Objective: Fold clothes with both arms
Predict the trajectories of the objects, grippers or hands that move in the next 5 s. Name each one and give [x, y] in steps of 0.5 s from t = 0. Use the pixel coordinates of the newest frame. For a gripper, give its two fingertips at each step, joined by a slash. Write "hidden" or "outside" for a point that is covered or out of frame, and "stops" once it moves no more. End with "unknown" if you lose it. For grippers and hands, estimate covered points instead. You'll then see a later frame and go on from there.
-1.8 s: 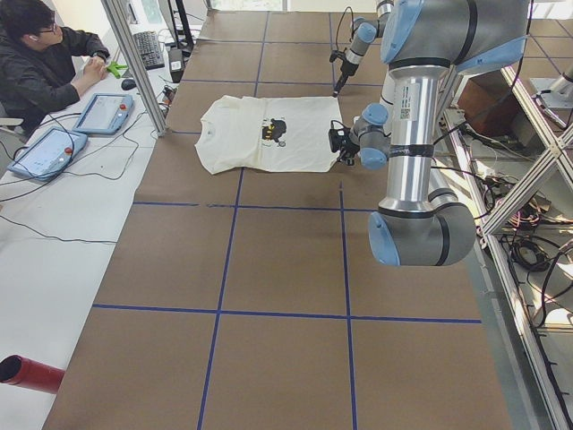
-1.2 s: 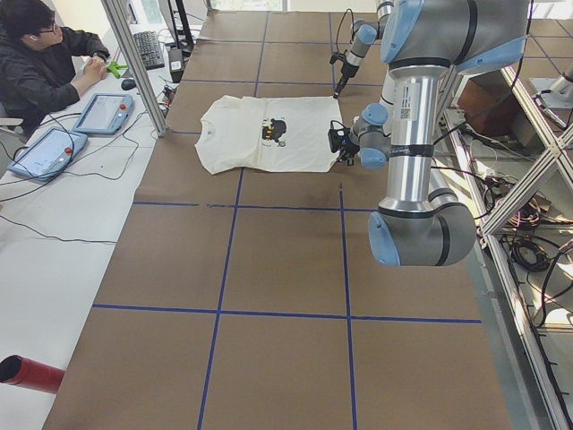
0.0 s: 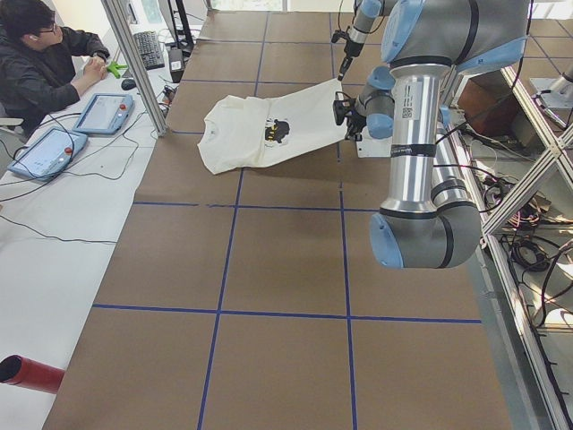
cream printed T-shirt: [270, 129] [270, 131] [270, 134] [270, 136] [268, 139] stops
robot's left gripper: [347, 138]/[347, 138] [353, 116]/[352, 116] [305, 123]/[305, 123] [267, 142]/[267, 142] [248, 150]/[248, 150] [236, 169]/[237, 169] [236, 174]/[236, 173] [236, 173]/[237, 168] [253, 168]/[259, 151] [287, 180]/[290, 163] [302, 180]/[304, 168]
robot's right gripper: [339, 80]/[339, 80] [339, 54]/[340, 54] [311, 56]/[311, 56] [273, 73]/[273, 73] [252, 81]/[252, 81] [247, 90]/[247, 90] [247, 92]/[247, 92] [245, 95]/[248, 90] [244, 94]/[249, 84] stops

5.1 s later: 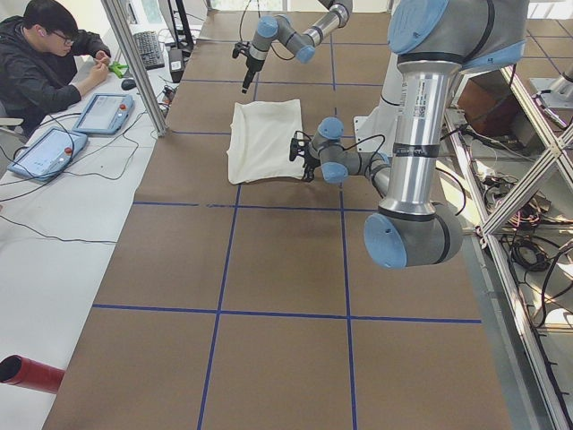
cream printed T-shirt: [266, 142] [266, 142] [266, 142] [263, 143] [252, 148] [240, 152] [234, 157] stops
robot's left gripper: [303, 180]/[304, 168] [304, 180]/[305, 169] [304, 176]/[304, 174] [300, 176]/[300, 176] [263, 189]/[263, 189] [204, 188]/[204, 188] [181, 185]/[182, 183] [182, 186]/[192, 171] [185, 184]/[195, 168] stops
robot's right gripper: [244, 93]/[249, 83] [244, 93]/[249, 83] [244, 93]/[249, 83] [244, 93]/[249, 83] [244, 93]/[249, 83] [244, 93]/[249, 83] [245, 94]/[250, 84] [251, 107]/[259, 99] [247, 123]/[256, 114] [243, 130]/[251, 122] [244, 132]/[249, 127]

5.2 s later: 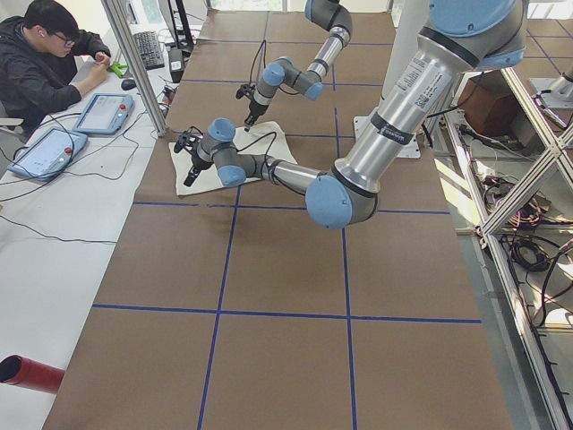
cream printed T-shirt: [232, 159] [233, 158] [240, 150] [249, 141] [257, 133] stops
robot's left gripper: [187, 184]/[197, 168] [188, 184]/[198, 168] [193, 181]/[203, 164] [210, 177]/[218, 160] [229, 167]/[235, 148] [273, 157]/[274, 137] [303, 157]/[300, 141] [309, 157]/[307, 147] [315, 156]/[312, 146] stops
robot's right gripper: [247, 131]/[248, 129] [249, 129]/[249, 129] [267, 116]/[267, 116] [280, 108]/[281, 108] [281, 105]/[284, 100] [284, 94]/[288, 86] stops

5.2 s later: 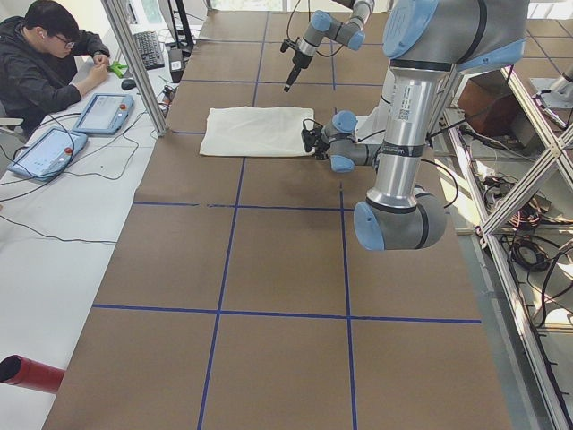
robot's right gripper: [285, 92]/[290, 85] [285, 92]/[290, 85] [285, 92]/[290, 85] [286, 93]/[291, 86] [297, 101]/[305, 96] [305, 114]/[314, 109] [305, 120]/[314, 115] [302, 122]/[312, 117] [300, 122]/[311, 117] [300, 125]/[310, 120] [300, 124]/[305, 123]

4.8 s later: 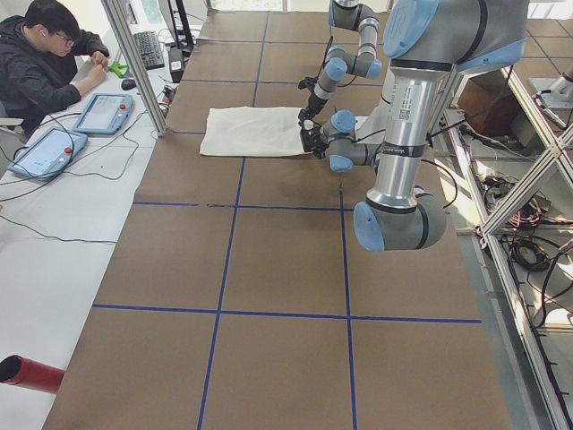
cream printed T-shirt: [258, 132] [258, 131] [266, 129] [283, 128] [285, 129] [285, 130] [282, 131] stops
robot's left gripper: [310, 150]/[310, 150] [310, 150]/[310, 149] [314, 132]/[314, 132] [329, 111]/[329, 110] [321, 116]/[321, 116] [299, 121]/[298, 120] [279, 130]/[279, 130] [267, 133]/[267, 132] [264, 138]/[264, 137] [266, 138]/[265, 128] [269, 138]/[271, 121]
robot's right gripper: [300, 125]/[308, 121] [299, 122]/[300, 122] [304, 111]/[305, 111] [329, 90]/[330, 90] [317, 93]/[318, 93] [297, 100]/[298, 99] [284, 105]/[285, 105] [274, 109]/[275, 109] [272, 111]/[273, 111] [266, 113]/[272, 108] [274, 117]/[281, 107]

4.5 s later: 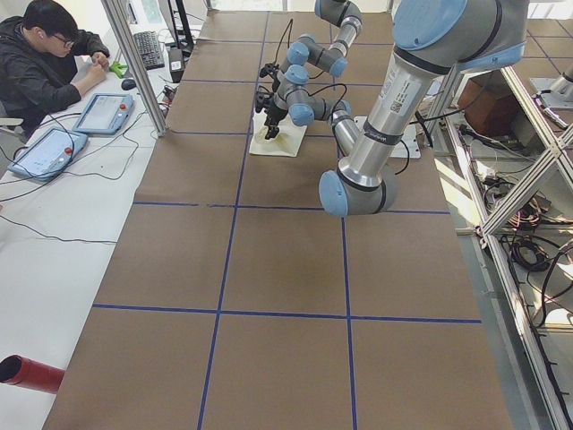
robot's left gripper: [266, 138]/[266, 128] [269, 138]/[271, 121] [269, 139]/[271, 122] [269, 139]/[271, 122] [271, 140]/[273, 122] [276, 144]/[280, 125] [288, 145]/[292, 125] [295, 144]/[298, 125] [296, 143]/[299, 130] [288, 143]/[294, 124] [282, 147]/[290, 129]
robot's right gripper: [266, 113]/[272, 107] [275, 117]/[281, 107] [276, 122]/[280, 110] [254, 113]/[260, 101] [234, 101]/[244, 90] stops

